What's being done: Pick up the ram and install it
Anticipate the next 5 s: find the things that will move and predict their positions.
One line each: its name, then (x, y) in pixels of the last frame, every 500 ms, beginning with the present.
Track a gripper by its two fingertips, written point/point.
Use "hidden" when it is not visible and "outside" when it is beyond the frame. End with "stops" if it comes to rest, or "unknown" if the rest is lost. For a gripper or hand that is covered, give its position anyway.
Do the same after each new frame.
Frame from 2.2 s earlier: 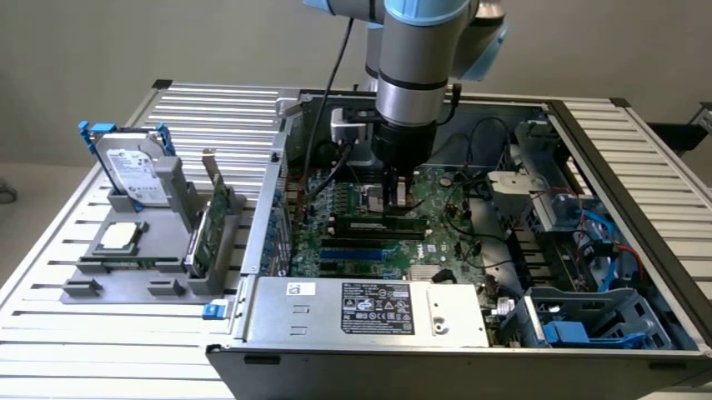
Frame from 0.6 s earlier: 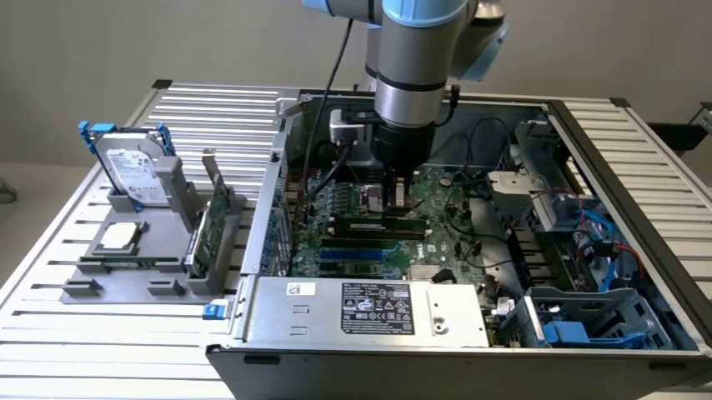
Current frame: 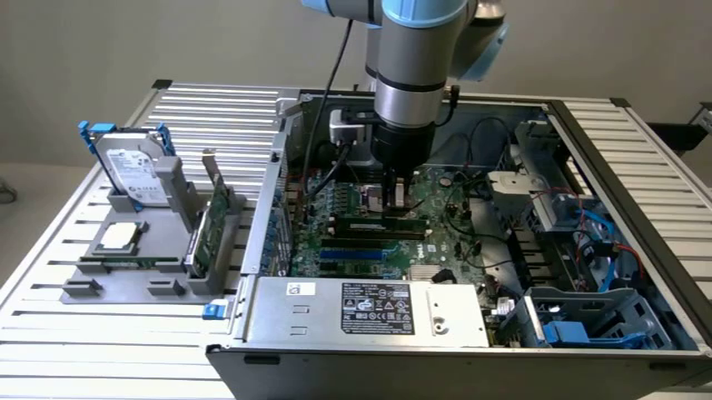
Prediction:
gripper: (388, 222)/(388, 223) (388, 222)/(388, 223) (388, 221)/(388, 223) (387, 221)/(388, 223) (387, 222)/(387, 223) (387, 223)/(387, 224) (387, 221)/(387, 225) (386, 214)/(388, 225) (385, 206)/(387, 219) (384, 204)/(385, 212) (384, 208)/(384, 208)

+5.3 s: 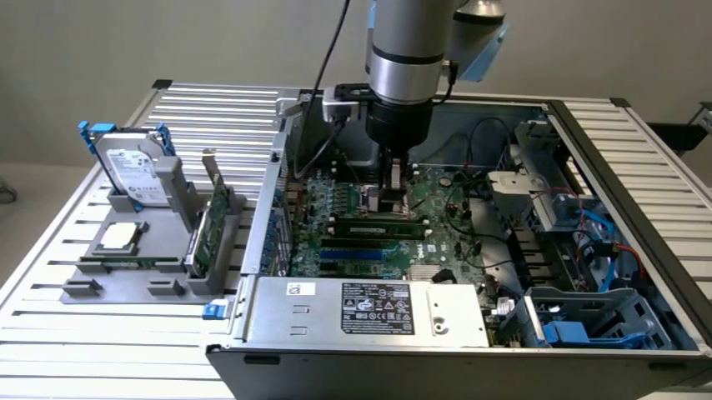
gripper: (384, 208)/(384, 208) (384, 207)/(384, 207) (384, 207)/(384, 207) (382, 208)/(382, 208) (376, 211)/(376, 211) (372, 215)/(372, 215) stops

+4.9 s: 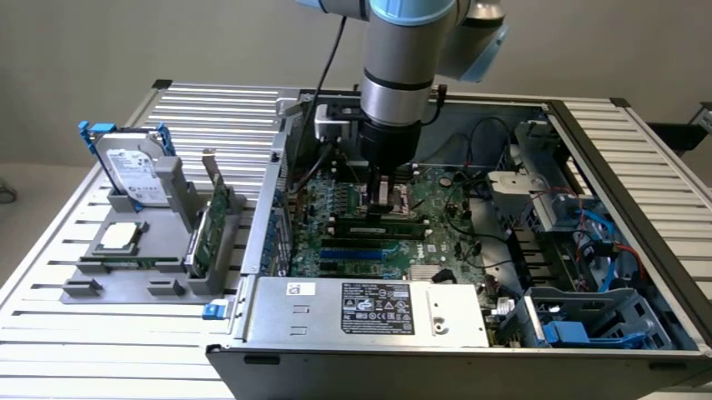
gripper: (372, 219)/(372, 219) (372, 219)/(372, 220) (372, 221)/(372, 221) (372, 222)/(372, 223) (372, 221)/(372, 221) (374, 213)/(374, 214) (380, 207)/(380, 207) (388, 205)/(388, 205) stops

